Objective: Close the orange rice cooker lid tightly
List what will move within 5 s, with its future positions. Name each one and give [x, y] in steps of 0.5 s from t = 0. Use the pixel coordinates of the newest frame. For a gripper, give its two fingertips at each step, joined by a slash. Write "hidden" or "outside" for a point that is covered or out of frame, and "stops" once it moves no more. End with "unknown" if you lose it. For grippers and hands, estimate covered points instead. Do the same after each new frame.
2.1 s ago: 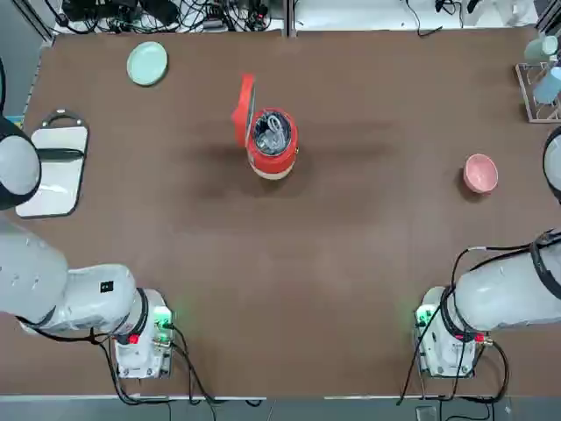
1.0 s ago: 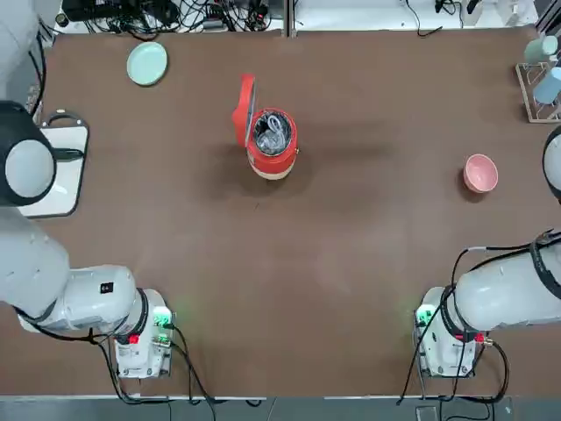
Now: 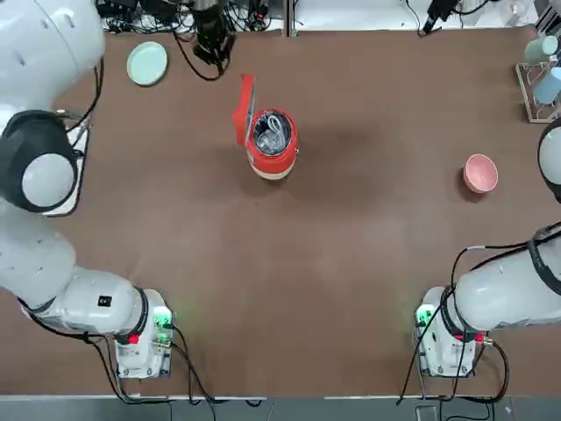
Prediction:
orange rice cooker lid: [245, 111] [245, 111] [254, 116] [263, 122] [271, 127] stops
left gripper: [219, 74]/[223, 73] [236, 86]/[239, 85] [249, 99]/[253, 98] [263, 112]/[267, 111] [272, 120]/[278, 118] [249, 95]/[267, 89] [205, 58]/[233, 46] [175, 40]/[205, 30] outside outside outside
right gripper: [424, 32]/[435, 25] [405, 35]/[404, 56] [383, 58]/[384, 83] [361, 81]/[364, 109] [340, 105]/[345, 136] [325, 132]/[331, 161] [311, 152]/[317, 177] [305, 156]/[308, 179] [307, 150]/[309, 173] [308, 144]/[309, 166] [307, 143]/[307, 165]

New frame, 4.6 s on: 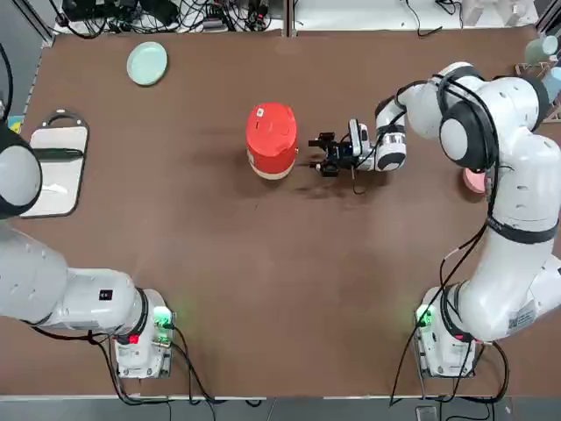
right gripper: [309, 143]/[309, 165] [307, 143]/[307, 165] [304, 144]/[304, 165] [303, 143]/[302, 164] [303, 141]/[300, 161] [301, 140]/[299, 160] [301, 140]/[298, 158] [300, 140]/[297, 157] stops

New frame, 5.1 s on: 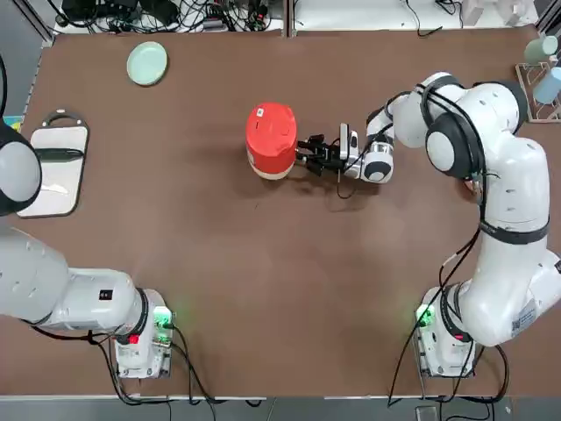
right gripper: [297, 144]/[296, 155] [308, 133]/[308, 150] [318, 122]/[321, 145] [336, 107]/[340, 132] [364, 85]/[368, 108] [381, 71]/[382, 91] [383, 69]/[384, 80] [389, 53]/[409, 52] [415, 29]/[442, 32] [443, 21]/[474, 22] [464, 18]/[498, 20]

